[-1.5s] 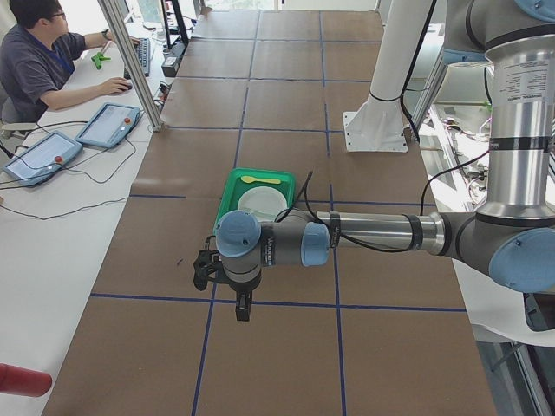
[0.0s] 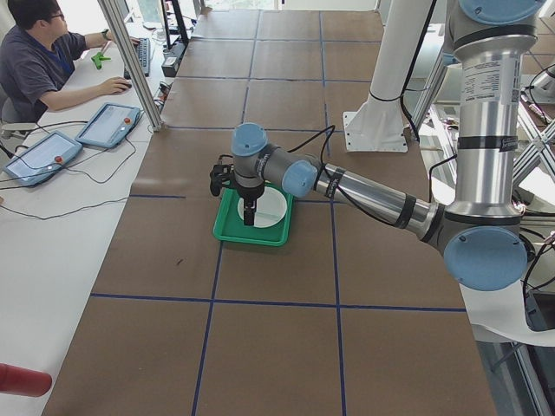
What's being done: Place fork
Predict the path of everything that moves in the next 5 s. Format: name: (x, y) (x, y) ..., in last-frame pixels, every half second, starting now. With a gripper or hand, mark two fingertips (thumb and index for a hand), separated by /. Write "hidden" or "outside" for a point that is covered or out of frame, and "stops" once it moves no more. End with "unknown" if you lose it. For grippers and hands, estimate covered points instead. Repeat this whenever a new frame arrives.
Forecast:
robot gripper: (249, 225)/(249, 223) (247, 219)/(248, 216) (246, 212)/(247, 209) (248, 211)/(249, 207) (254, 215)/(255, 211) (260, 219)/(261, 215) (262, 218)/(262, 214) (262, 216)/(262, 213) (260, 218)/(260, 215) (257, 220)/(258, 216) (254, 222)/(255, 218)
hand on the left: (132, 42)/(140, 42) (110, 34)/(117, 34) (88, 26)/(94, 27) (76, 24)/(80, 23) (73, 26)/(75, 22) (70, 28)/(69, 22) (68, 27)/(64, 19) (68, 22)/(63, 12) (70, 21)/(65, 12) stops
hand on the right: (123, 81)/(132, 83) (113, 76)/(121, 80) (102, 72)/(110, 77) (97, 71)/(105, 76) stops

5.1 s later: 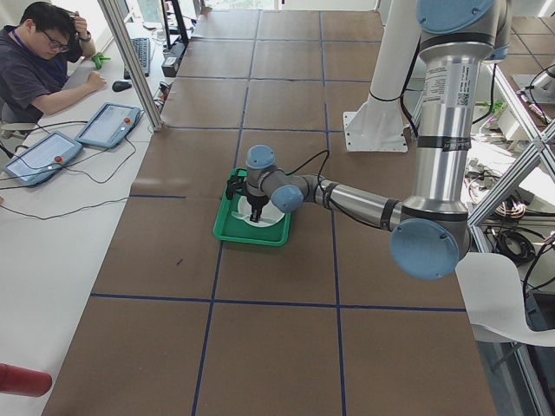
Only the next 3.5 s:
pale green plastic fork: (253, 218) (252, 225) (252, 232) (251, 233) (251, 233) hidden hidden hidden
robot gripper: (254, 222)/(255, 218) (249, 228)/(250, 225) (244, 235)/(245, 231) (219, 239)/(223, 237) (215, 262)/(220, 262) (237, 298)/(241, 296) (246, 309)/(249, 307) (251, 315)/(253, 313)
hand on the left: (72, 20)/(69, 14) (74, 18)/(72, 18) (75, 15)/(74, 22) (70, 23)/(69, 29) (64, 34)/(61, 37) (60, 47)/(56, 50) (61, 62)/(57, 66) (62, 71)/(57, 75)
hand on the right: (98, 73)/(106, 80) (98, 73)/(106, 80) (98, 74)/(106, 80) (98, 74)/(106, 80) (98, 73)/(105, 79) (98, 69)/(106, 75) (100, 60)/(108, 65) (101, 55)/(109, 59)

